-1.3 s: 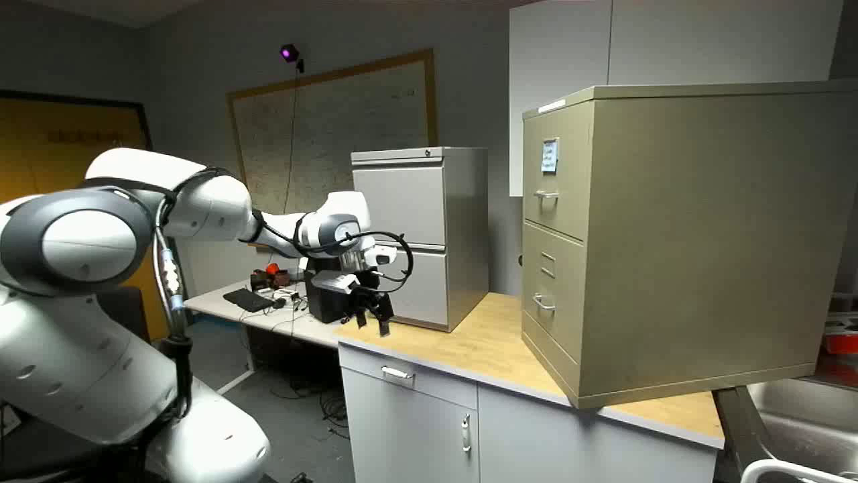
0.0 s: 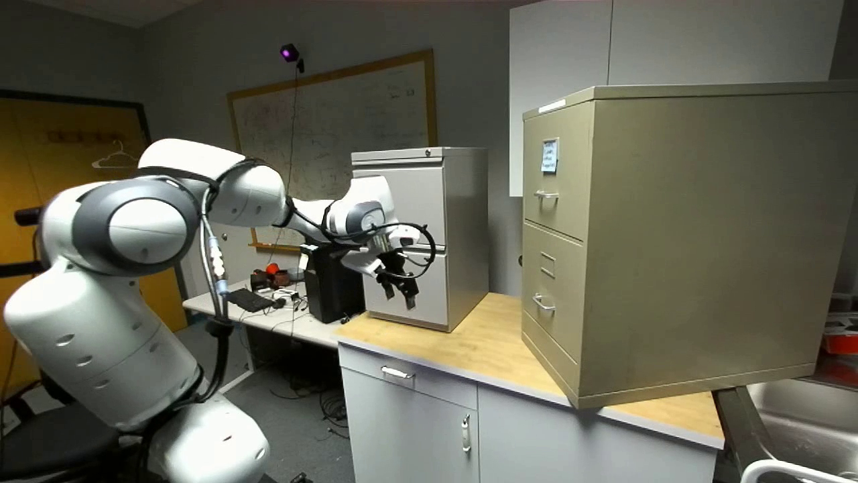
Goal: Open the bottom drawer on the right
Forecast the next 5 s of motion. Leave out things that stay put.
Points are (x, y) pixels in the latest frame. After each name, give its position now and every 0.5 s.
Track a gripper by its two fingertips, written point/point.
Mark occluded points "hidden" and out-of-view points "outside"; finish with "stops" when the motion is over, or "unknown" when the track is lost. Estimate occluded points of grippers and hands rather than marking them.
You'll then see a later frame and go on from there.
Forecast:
gripper: (411, 307)/(392, 298) (455, 268)/(438, 255) (496, 261)/(482, 245) (526, 274)/(514, 254) (533, 283)/(526, 261) (543, 287)/(538, 264) (541, 294)/(538, 270) (548, 336)/(552, 309) (537, 327)/(542, 299) (529, 316)/(532, 290) (530, 304)/(532, 280)

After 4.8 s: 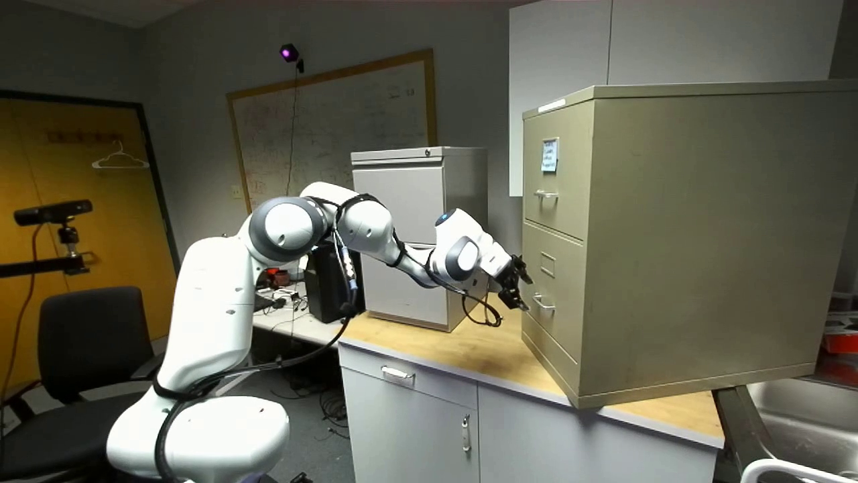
olive metal filing cabinet drawer: (552, 290) (552, 290) (552, 290) (552, 290) (552, 290) (546, 292) (535, 297) (517, 301) (507, 303) (502, 304) (496, 306)
gripper: (527, 308)/(531, 284) (535, 312)/(538, 290) (546, 330)/(549, 309) (547, 317)/(547, 308) (547, 316)/(546, 308) (539, 317)/(537, 309) (517, 321)/(514, 312) (479, 326)/(476, 316) (437, 330)/(434, 319) (414, 318)/(408, 300) (395, 281)/(386, 267)

